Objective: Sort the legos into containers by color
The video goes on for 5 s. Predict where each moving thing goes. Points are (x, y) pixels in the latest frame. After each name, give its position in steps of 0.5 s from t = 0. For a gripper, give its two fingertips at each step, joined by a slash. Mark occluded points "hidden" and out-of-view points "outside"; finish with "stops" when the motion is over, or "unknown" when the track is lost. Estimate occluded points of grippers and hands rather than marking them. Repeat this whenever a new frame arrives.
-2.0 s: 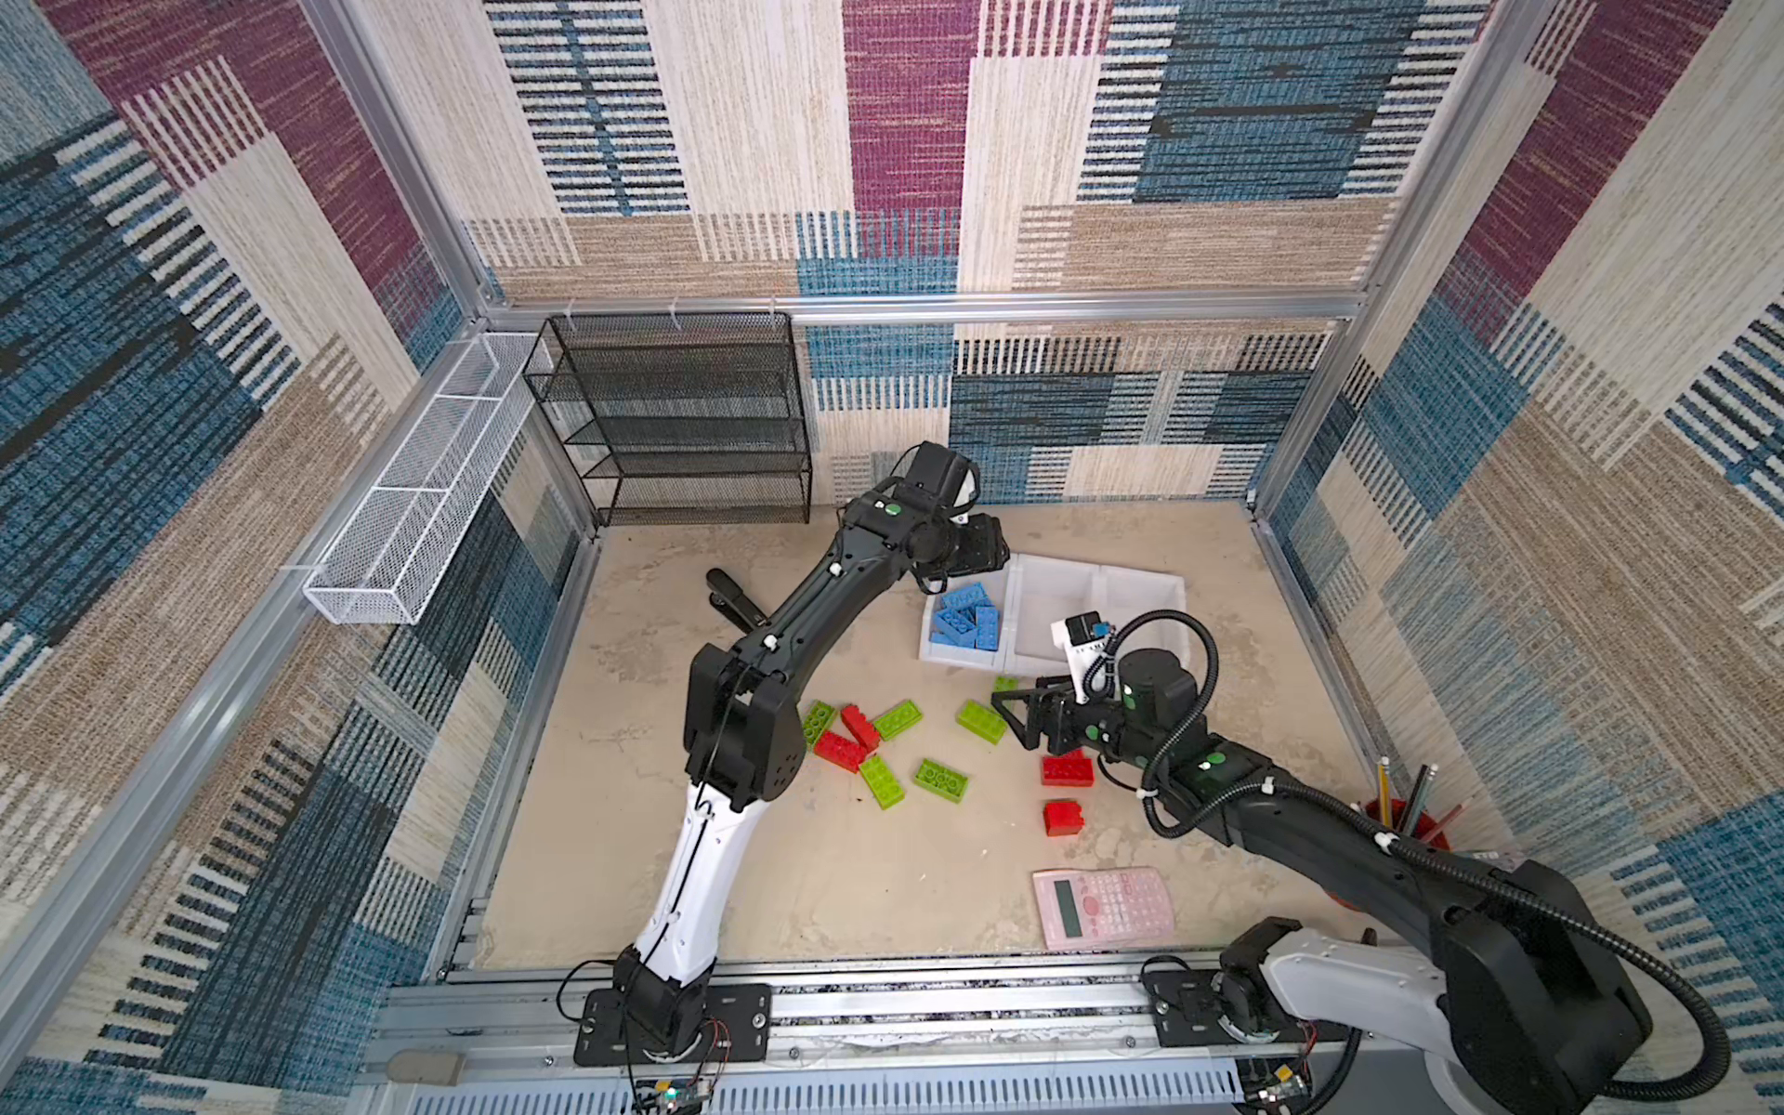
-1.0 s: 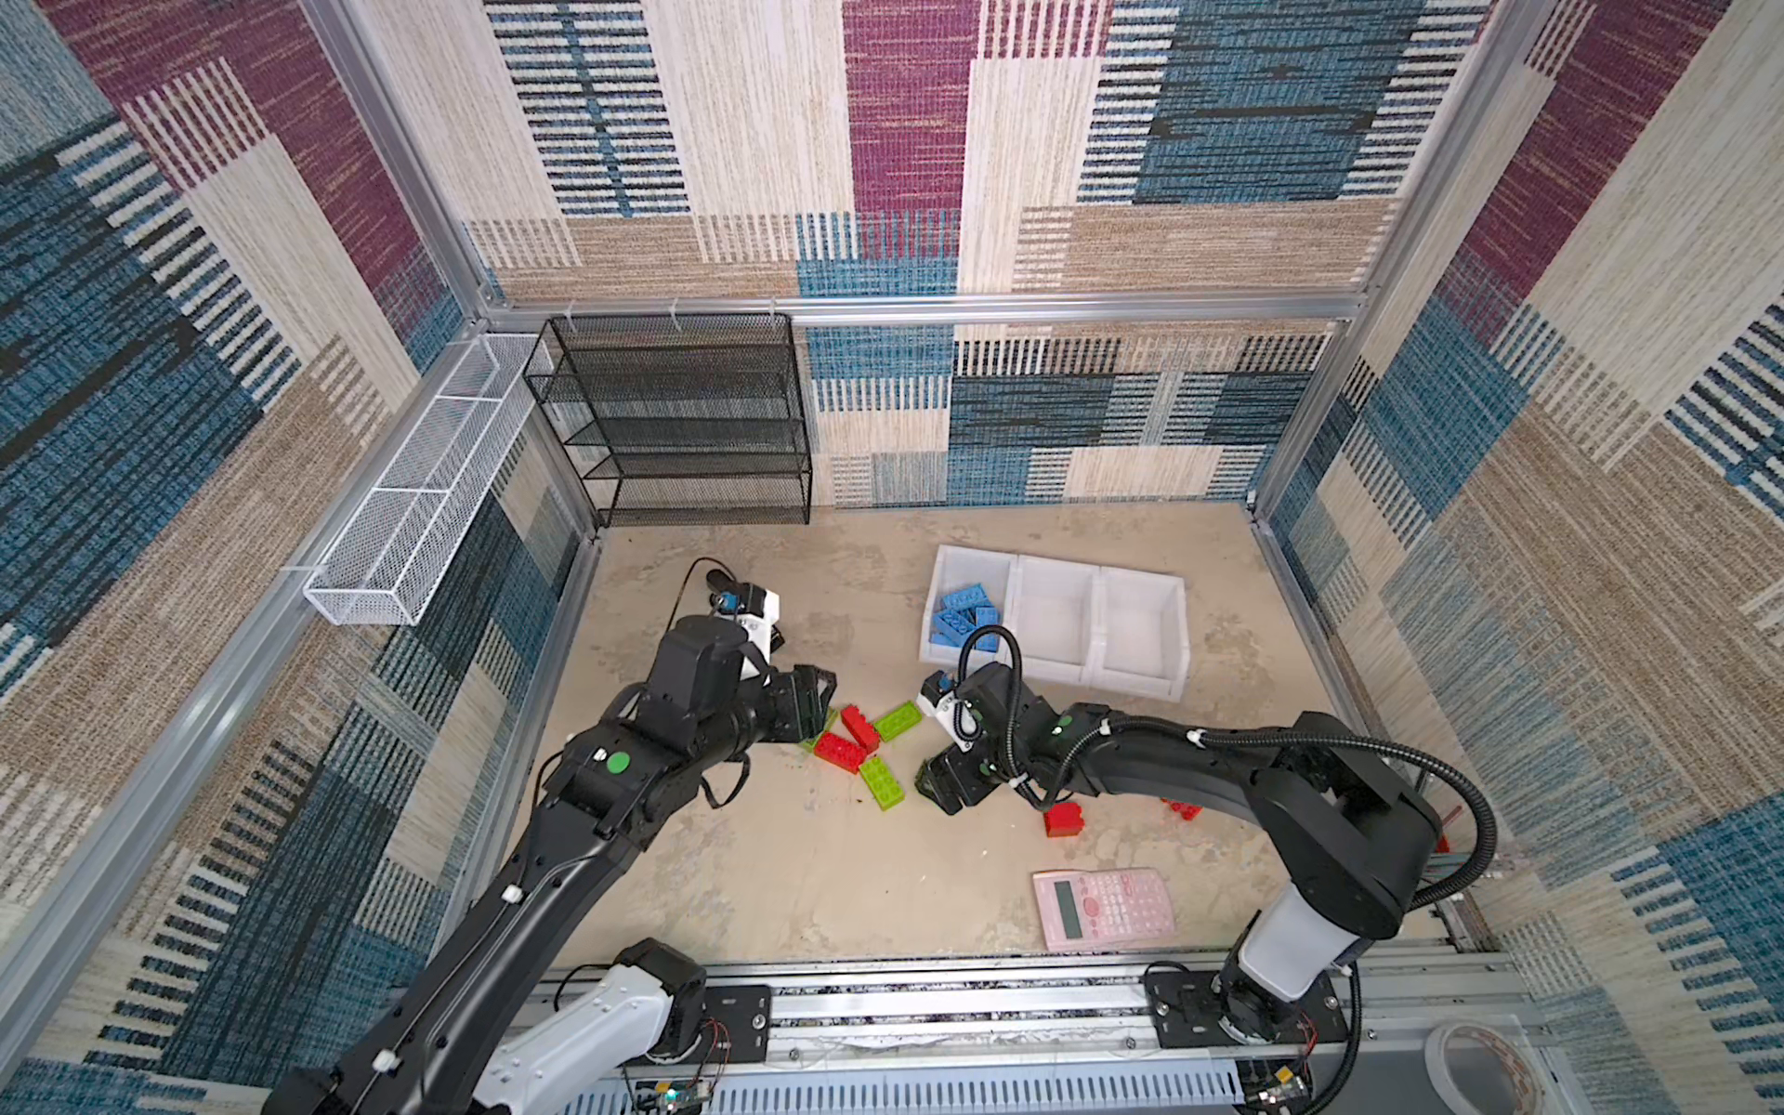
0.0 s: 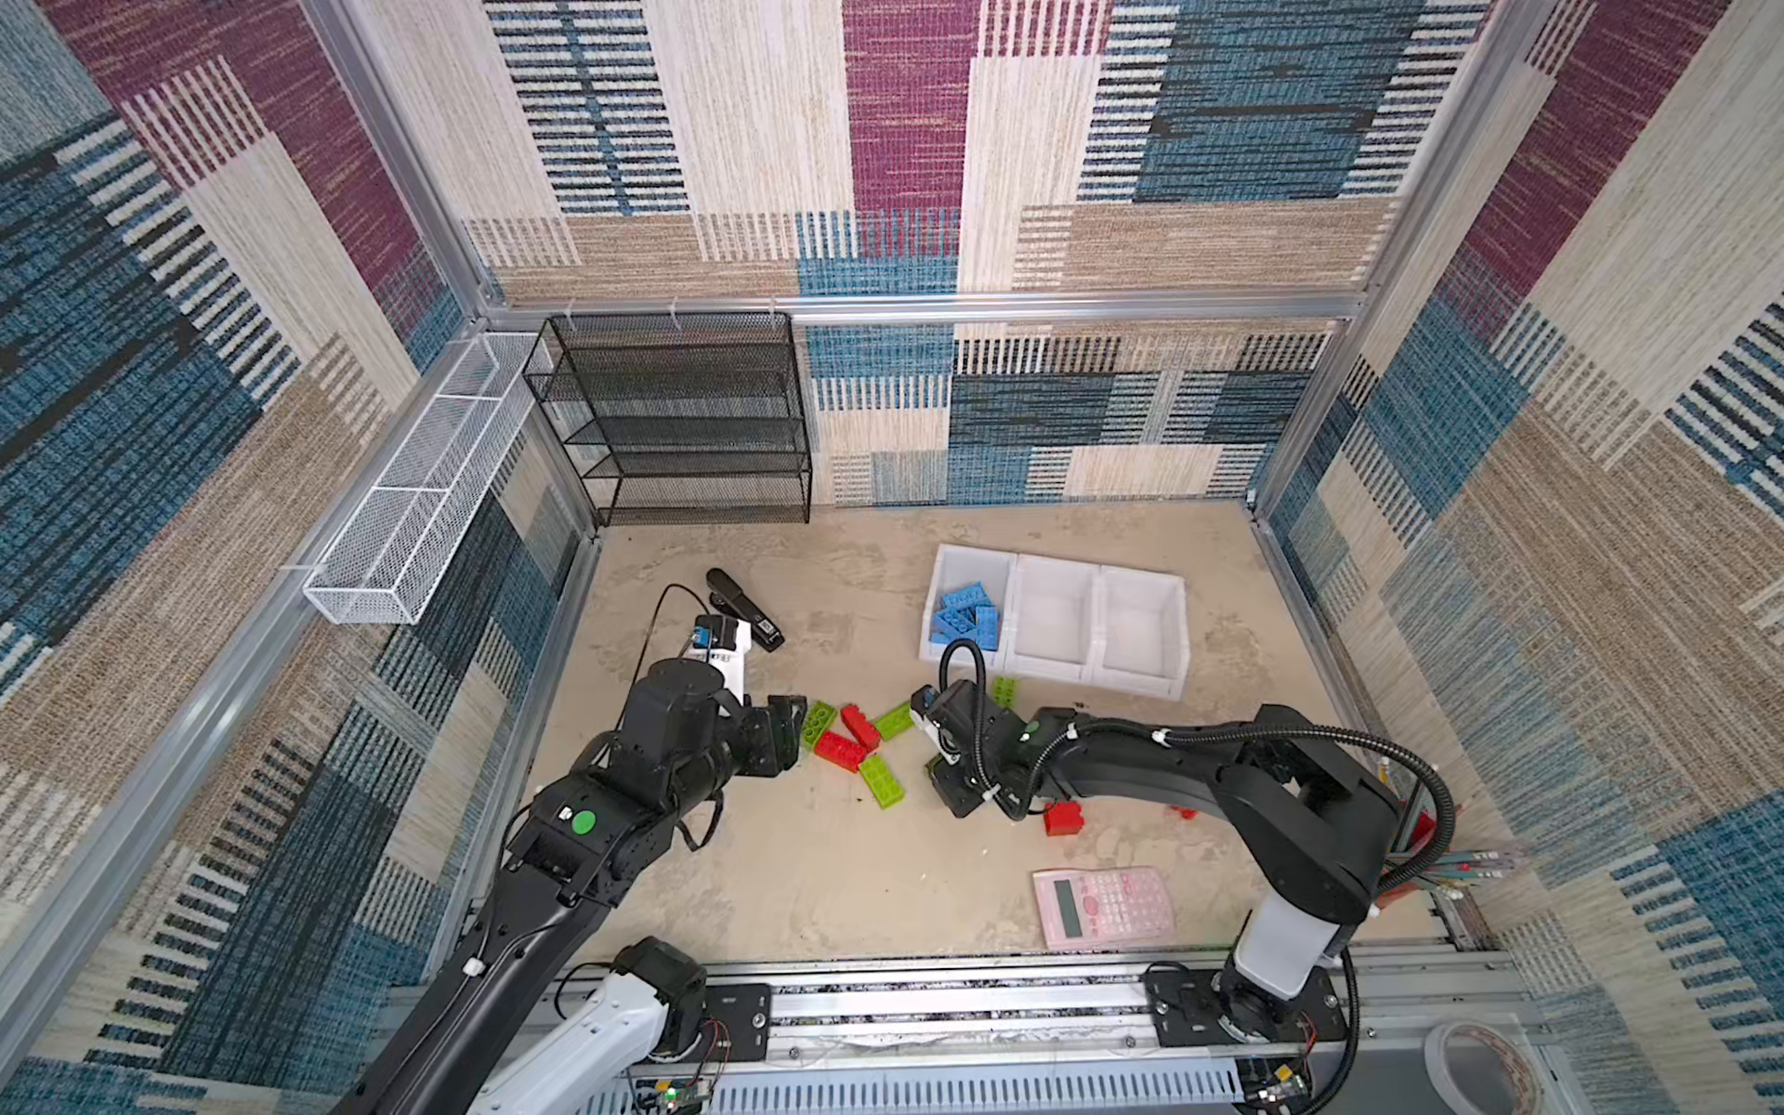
green lego brick: hidden hidden (937, 761) hidden hidden (1006, 672) (1053, 607) (1043, 628) stops
left gripper: (800, 758)/(808, 702) (790, 758)/(798, 701) (784, 758)/(793, 700) (789, 762)/(798, 701) (805, 768)/(813, 711) (835, 772)/(839, 718) (855, 770)/(858, 717) (860, 774)/(865, 721) (861, 786)/(886, 754) (862, 799)/(909, 790) (867, 790)/(910, 783)
right gripper: (926, 775)/(959, 814) (924, 763)/(952, 802) (916, 755)/(941, 794) (903, 752)/(927, 791) (914, 743)/(934, 782) (975, 679)/(995, 716) (1039, 594)/(1053, 630) (1038, 584)/(1052, 618) (1037, 593)/(1055, 629) (1037, 605)/(1059, 644) (1035, 607)/(1060, 647)

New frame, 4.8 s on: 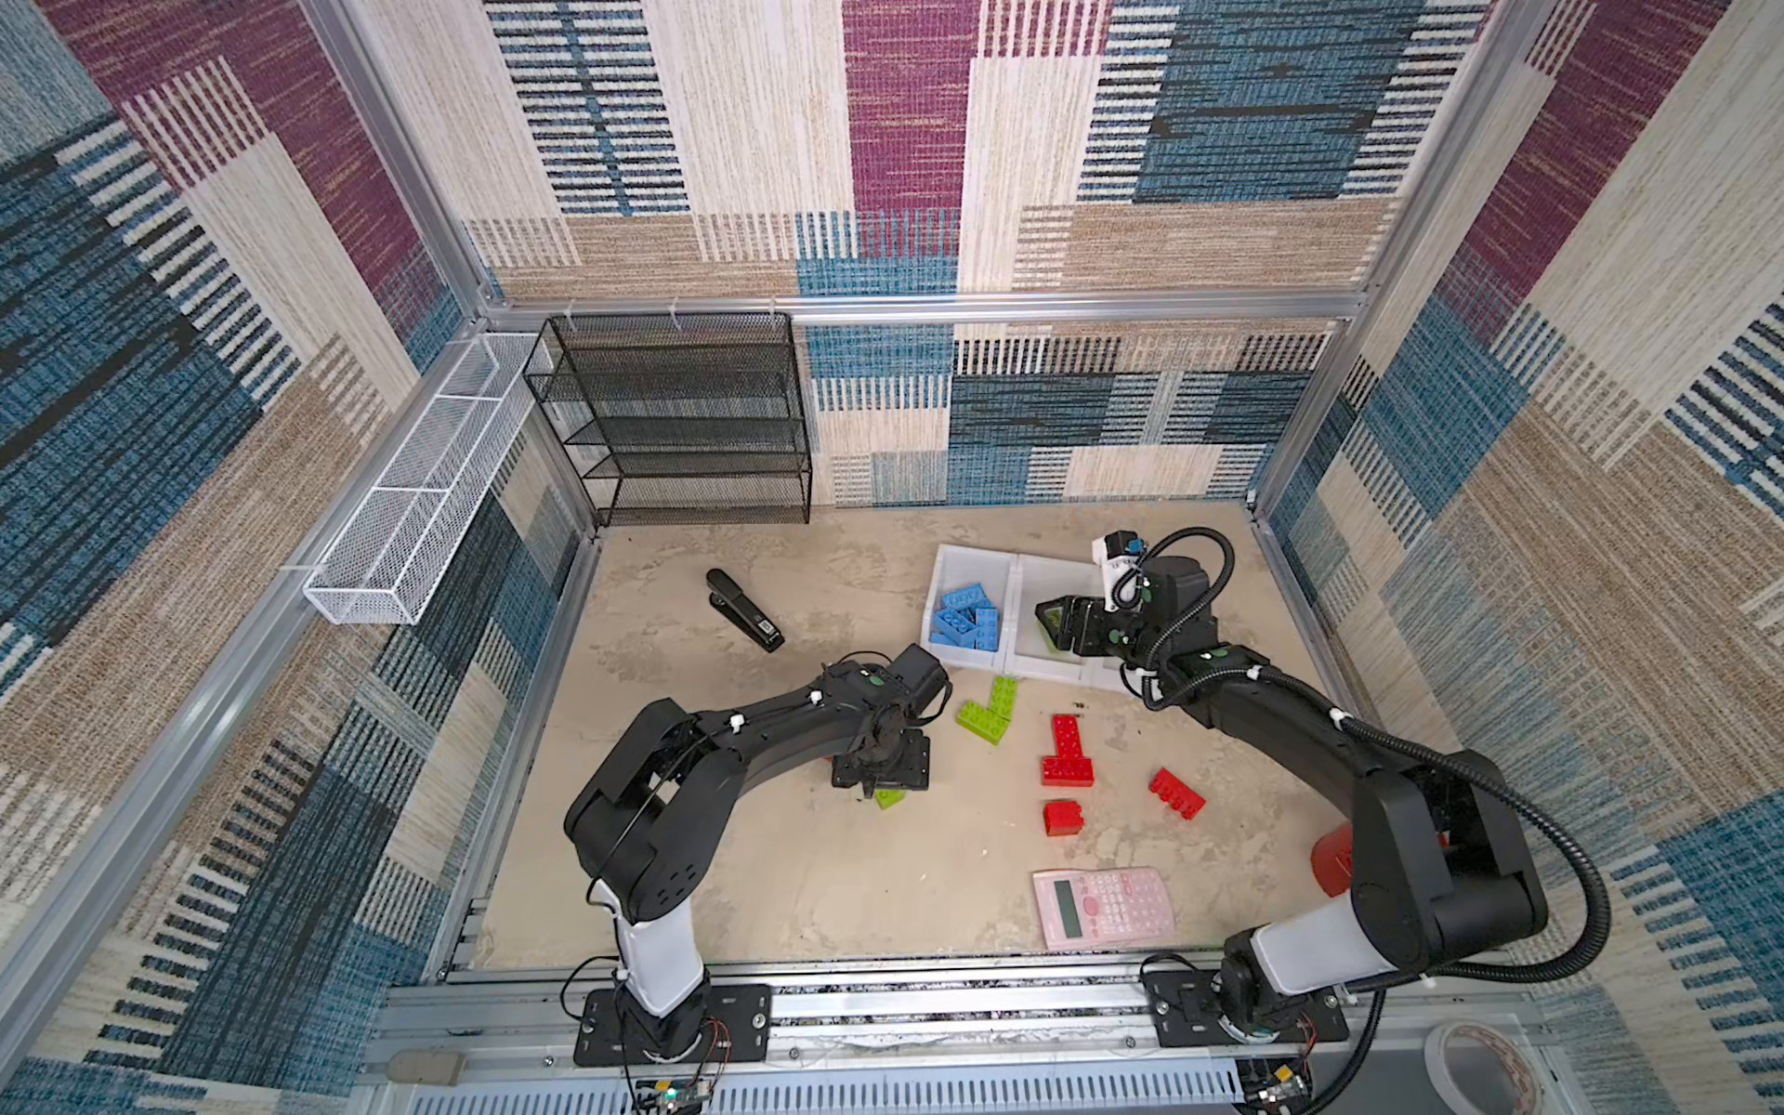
green lego brick: (884, 783) (884, 783) (903, 767) (970, 683) (1022, 627) (1049, 608) (1047, 621) (1034, 630) (1034, 630) hidden hidden
left gripper: (867, 792)/(911, 783) (867, 786)/(906, 783) (886, 775)/(923, 767) (956, 691)/(988, 681) (1017, 634)/(1040, 619) (1057, 608)/(1067, 580) (1042, 608)/(1050, 575) (978, 628)/(984, 589) (887, 704)/(892, 658) (847, 768)/(850, 716) (845, 776)/(848, 725)
right gripper: (1034, 608)/(1059, 647) (1037, 605)/(1062, 647) (1040, 608)/(1065, 652) (1064, 647)/(1092, 700) (1084, 658)/(1112, 719) (1089, 651)/(1117, 716) (1084, 645)/(1112, 708) (1044, 662)/(1073, 714) (971, 703)/(1003, 743) (948, 707)/(976, 741) (952, 714)/(977, 752)

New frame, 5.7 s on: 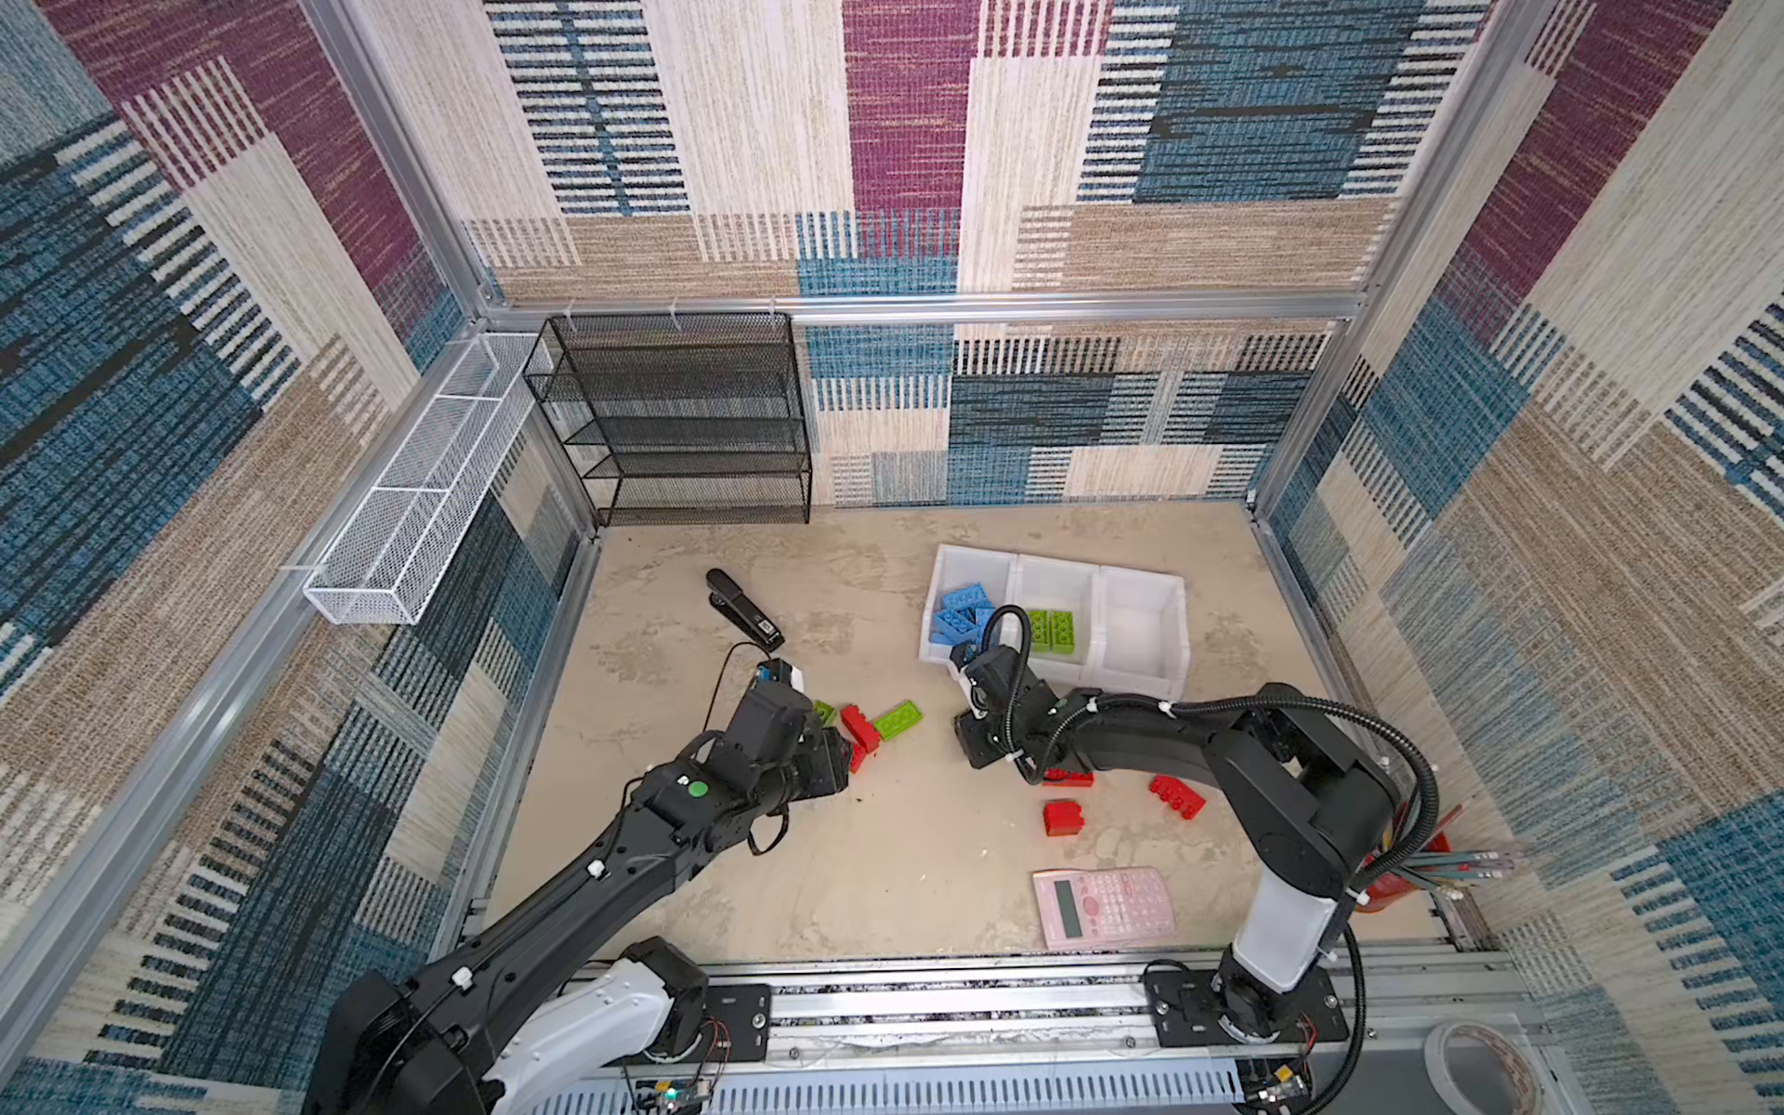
green lego brick: hidden (976, 716) (1005, 676) (1042, 631) (1050, 617) (1029, 633) stops
left gripper: (842, 786)/(845, 739) (835, 791)/(840, 741) (833, 774)/(839, 719) (859, 754)/(869, 700) (880, 742)/(896, 689) (891, 736)/(913, 685) (897, 725)/(929, 682) (895, 728)/(932, 695) (898, 736)/(934, 709) (901, 722)/(938, 700) (927, 692)/(958, 670)
right gripper: (956, 725)/(978, 767) (961, 716)/(981, 755) (984, 667)/(1008, 708) (1023, 622)/(1045, 658) (1045, 595)/(1064, 629) (1045, 598)/(1065, 634) (1046, 644)/(1080, 692) (1051, 677)/(1088, 730) stops

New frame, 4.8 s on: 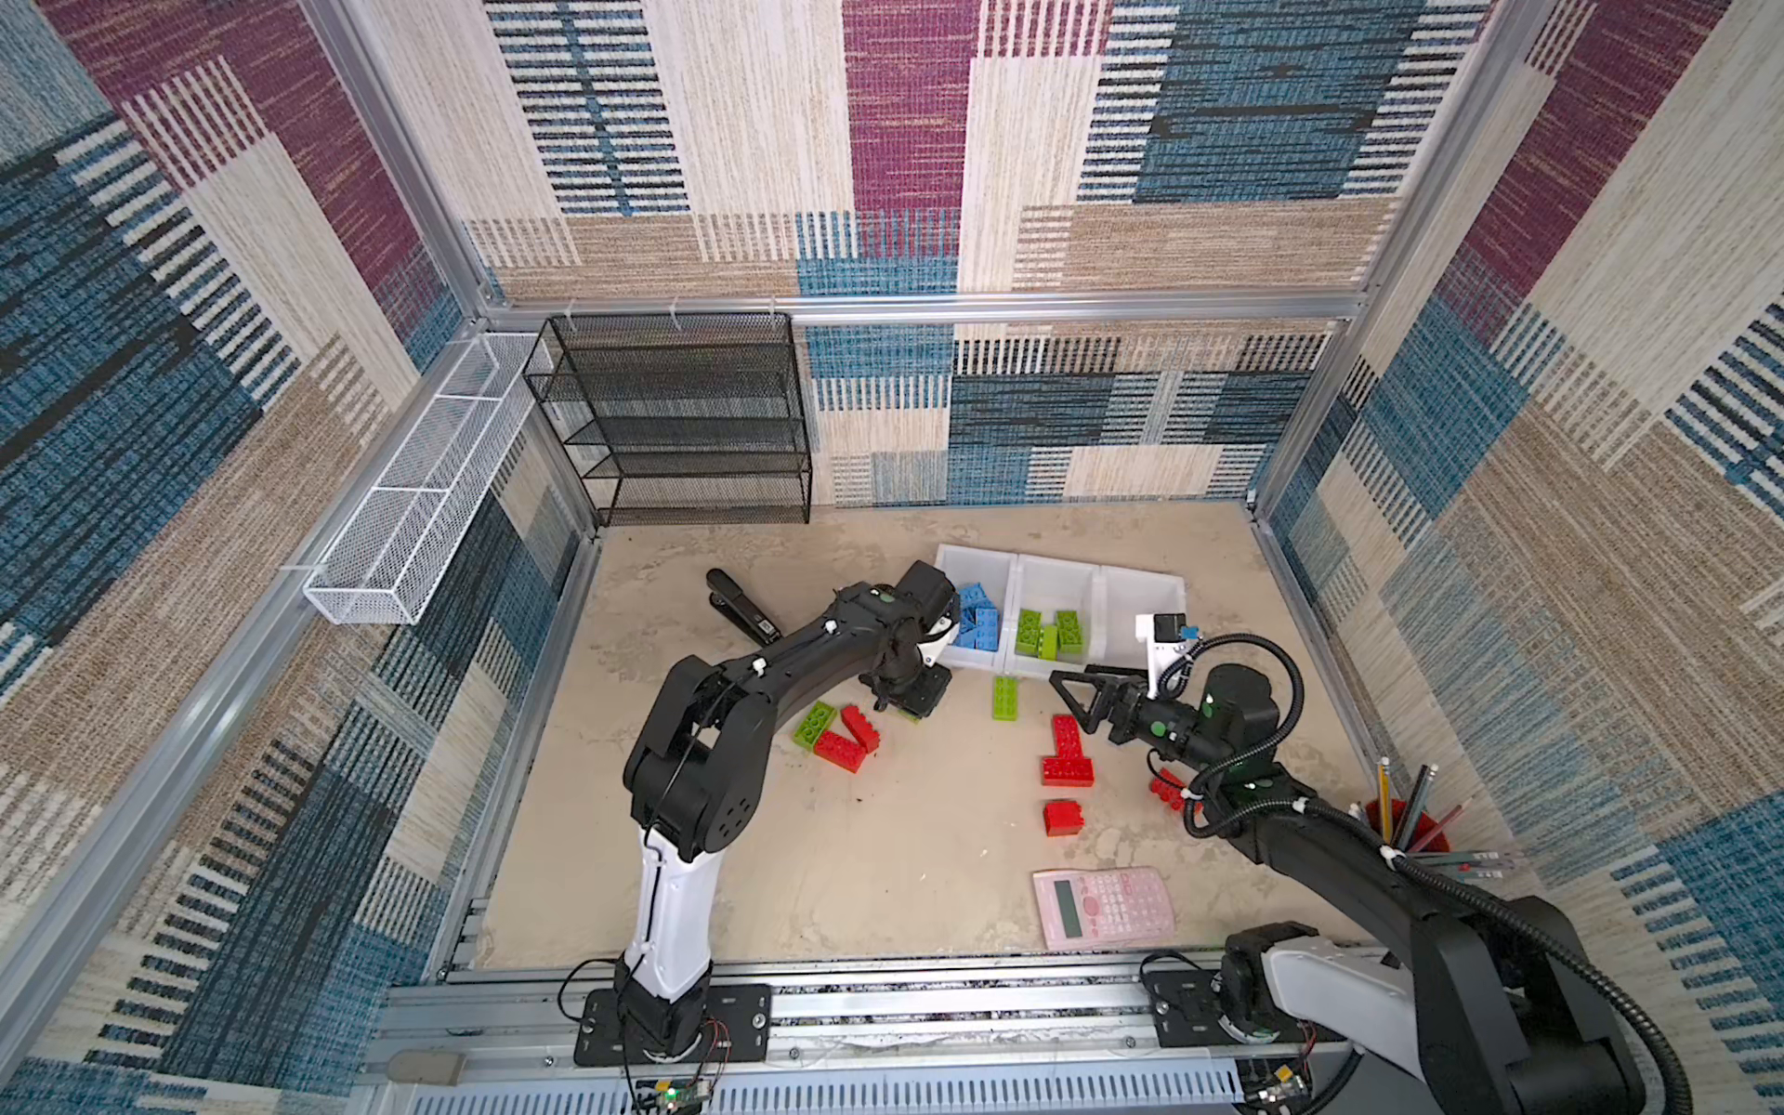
green lego brick: (911, 702) hidden hidden (1048, 624) hidden hidden hidden hidden hidden hidden hidden
left gripper: (903, 714)/(939, 694) (963, 660)/(990, 638) (1007, 635)/(1027, 610) (1046, 617)/(1061, 590) (1009, 639)/(1021, 604) (953, 671)/(963, 627) (898, 710)/(907, 659) (846, 767)/(859, 715) stops
right gripper: (1054, 675)/(1090, 728) (1058, 668)/(1092, 723) (1060, 667)/(1094, 723) (1062, 669)/(1095, 724) (1039, 676)/(1066, 727) (1011, 685)/(1028, 731) (988, 690)/(997, 733) (982, 686)/(986, 731) (976, 675)/(981, 716) (973, 681)/(979, 722) (971, 688)/(977, 730)

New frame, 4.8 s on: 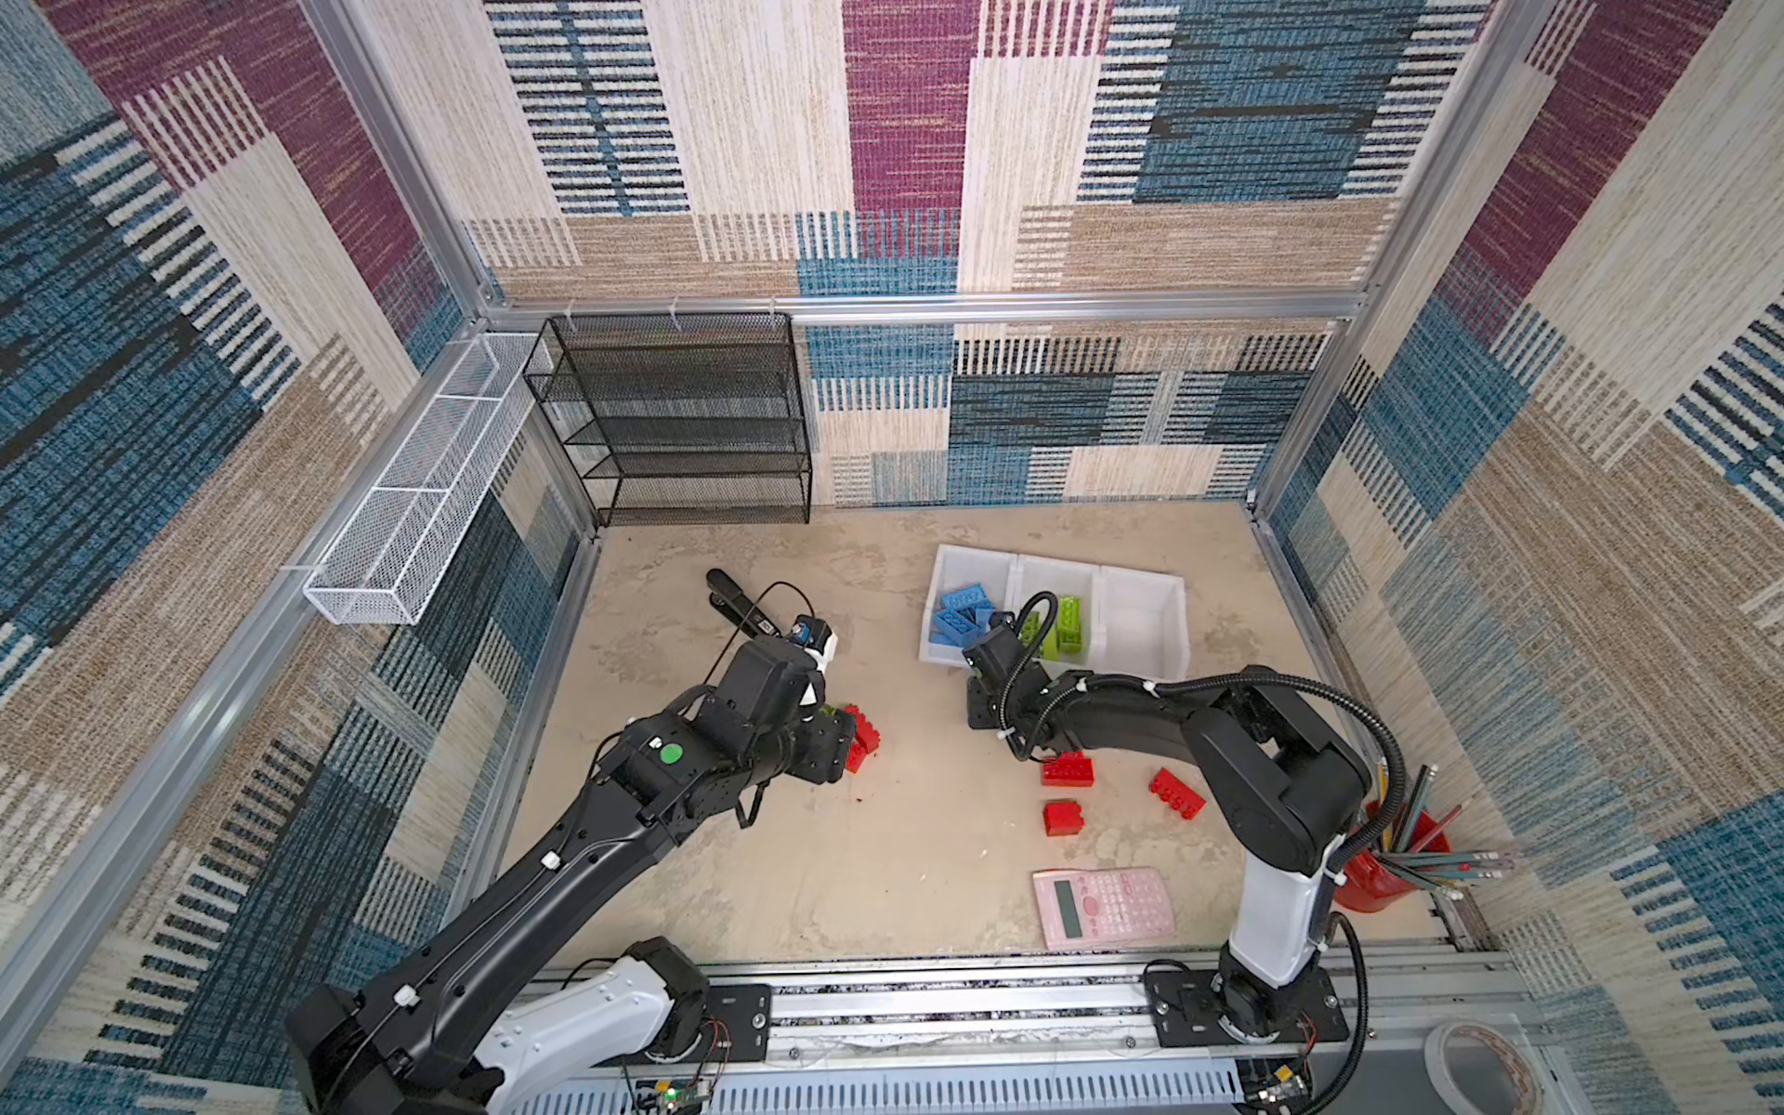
left gripper: (839, 778)/(853, 722) (842, 778)/(856, 722) (847, 778)/(861, 722) (847, 774)/(861, 721) (847, 772)/(861, 719) (830, 749)/(856, 717) (806, 733)/(849, 730) (792, 725)/(840, 728) stops
right gripper: (970, 686)/(976, 728) (973, 691)/(978, 733) (984, 647)/(992, 683) (1027, 604)/(1032, 637) (1036, 587)/(1042, 620) (1026, 629)/(1046, 666) (1013, 670)/(1042, 710) stops

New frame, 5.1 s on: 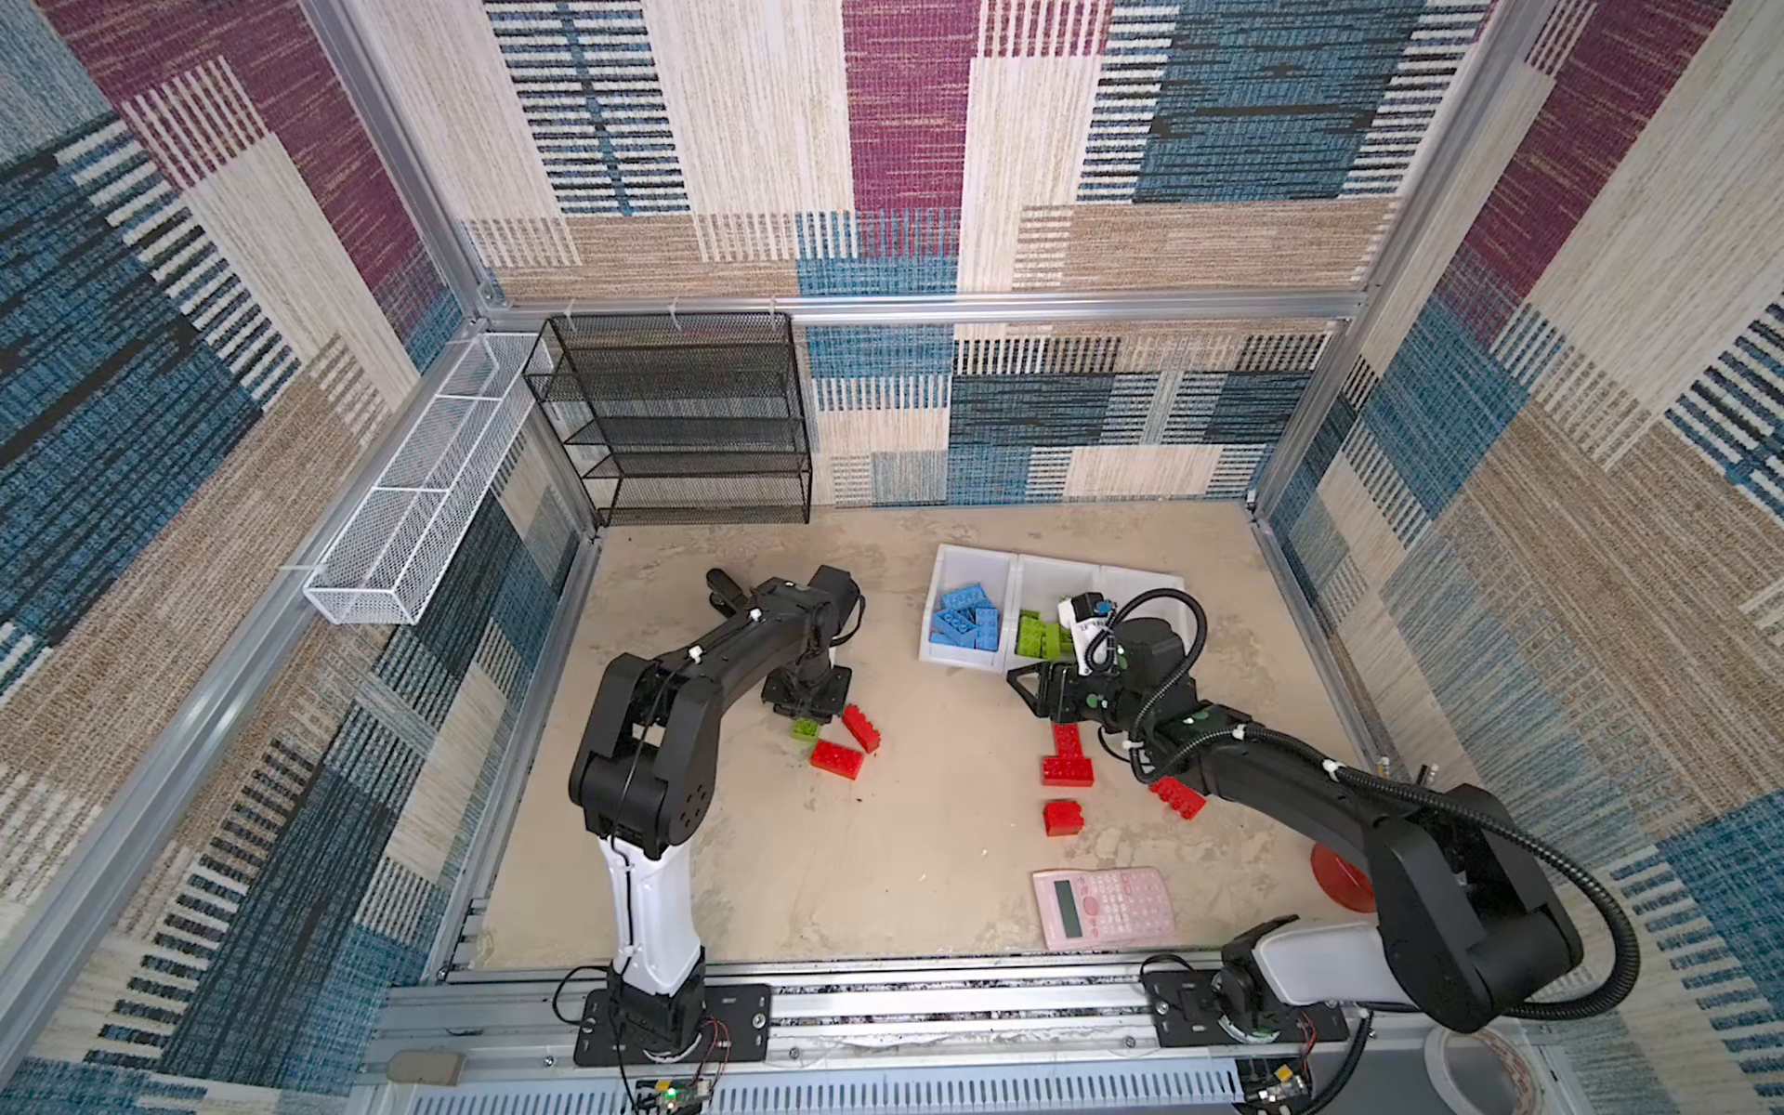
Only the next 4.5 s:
green lego brick: (808, 716) (843, 656) (938, 608) (1018, 584) (1051, 591) (1049, 609) stops
left gripper: (789, 714)/(828, 719) (828, 665)/(863, 659) (934, 620)/(955, 601) (1020, 593)/(1035, 573) (1057, 586)/(1065, 561) (1049, 585)/(1051, 554) (996, 611)/(1000, 576) (914, 689)/(922, 645) (883, 749)/(891, 704) (873, 763)/(881, 718)
right gripper: (1009, 672)/(1040, 714) (1018, 665)/(1051, 714) (1052, 670)/(1081, 724) (1060, 676)/(1090, 734) (1058, 680)/(1088, 736) (1058, 691)/(1083, 740) (1057, 705)/(1075, 748) (1051, 710)/(1060, 750) (1051, 719)/(1057, 763) (1046, 701)/(1051, 743)

